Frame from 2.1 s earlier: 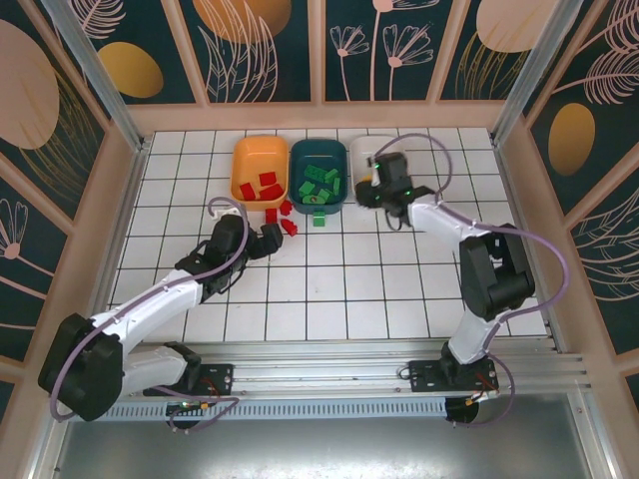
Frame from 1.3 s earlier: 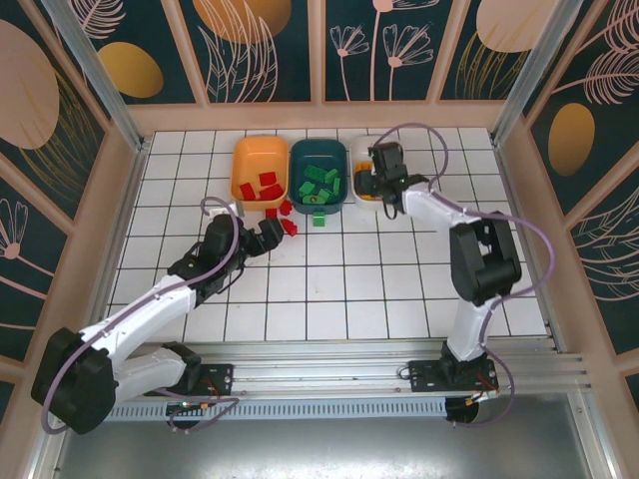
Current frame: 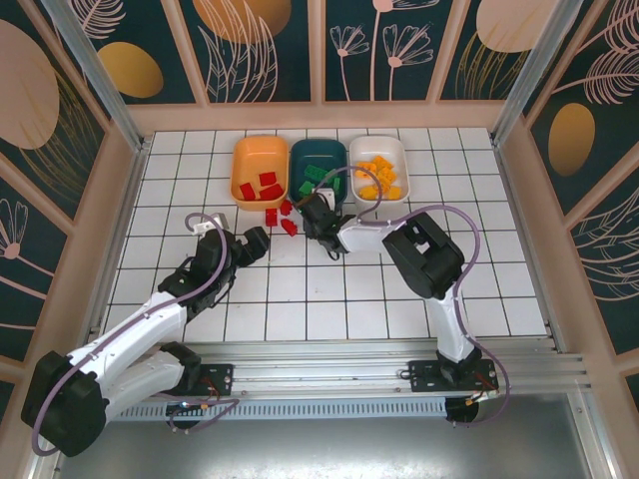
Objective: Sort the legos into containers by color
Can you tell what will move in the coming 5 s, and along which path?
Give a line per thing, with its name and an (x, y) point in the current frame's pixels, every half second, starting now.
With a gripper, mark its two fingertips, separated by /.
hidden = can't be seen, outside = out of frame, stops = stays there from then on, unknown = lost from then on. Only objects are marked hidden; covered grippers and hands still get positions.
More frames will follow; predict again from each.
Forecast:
red lego: (289, 227) (289, 227) hidden hidden hidden hidden hidden (280, 177) stops
robot's left gripper: (230, 247)/(259, 233) (246, 257)/(272, 245) (278, 240)/(298, 229) (282, 235)/(297, 227) (281, 233)/(289, 229) (283, 237)/(290, 235) (279, 176)/(286, 175) (257, 175)/(279, 170) (244, 214)/(266, 209) (253, 215)/(275, 213) (259, 216)/(277, 216)
robot's right gripper: (314, 220)/(324, 220) (316, 181)/(326, 181) (322, 172)/(344, 173) (340, 201)/(362, 203) (344, 201)/(366, 203) (346, 203)/(367, 204) (351, 203)/(372, 205) (355, 207)/(378, 207) (353, 207)/(376, 207) (349, 212)/(373, 212) (350, 213)/(373, 213)

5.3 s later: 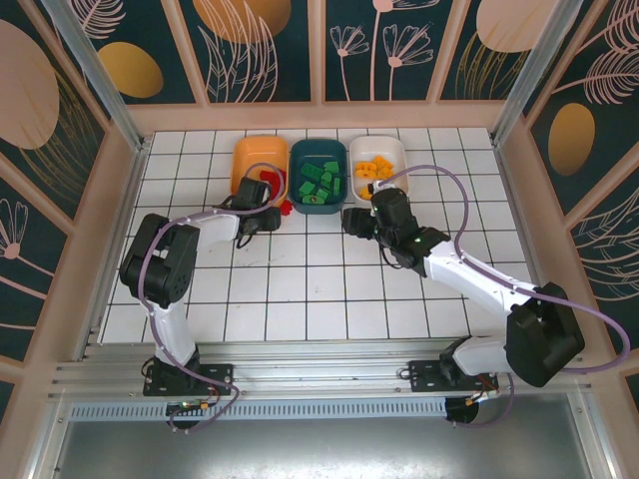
robot's left gripper: (260, 218)/(274, 218) (259, 214)/(268, 214) (261, 167)/(270, 165) (248, 176)/(270, 170) (272, 215)/(290, 212) (274, 216)/(290, 214) (275, 213)/(289, 212) (279, 210)/(288, 210) (284, 215)/(291, 215) (257, 160)/(264, 159) (243, 178)/(270, 170)
robot's right gripper: (349, 214)/(373, 214) (350, 214)/(372, 214) (348, 213)/(371, 213) (343, 213)/(367, 212) (340, 217)/(363, 217) (343, 216)/(365, 216) (342, 218)/(364, 218) (341, 219)/(363, 219) (340, 219)/(362, 219) (399, 184)/(419, 194) (419, 170)/(437, 181)

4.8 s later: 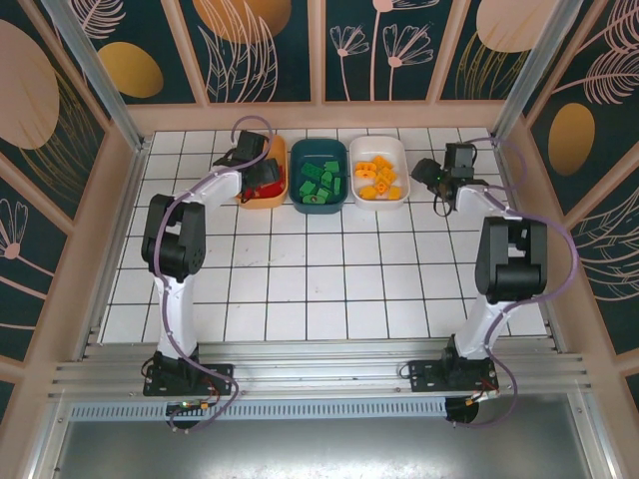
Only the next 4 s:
robot's left gripper: (247, 178)/(270, 171) (226, 178)/(257, 168) (211, 195)/(245, 183) (166, 192)/(198, 174) (174, 234)/(210, 225) (175, 227)/(213, 221) (176, 225)/(213, 221) (160, 222)/(196, 212) (161, 223)/(197, 213)
robot's right gripper: (420, 171)/(438, 183) (410, 173)/(427, 182) (406, 172)/(424, 182) (415, 140)/(449, 150) (417, 188)/(453, 192) (424, 207)/(458, 208) (428, 218)/(461, 222) stops

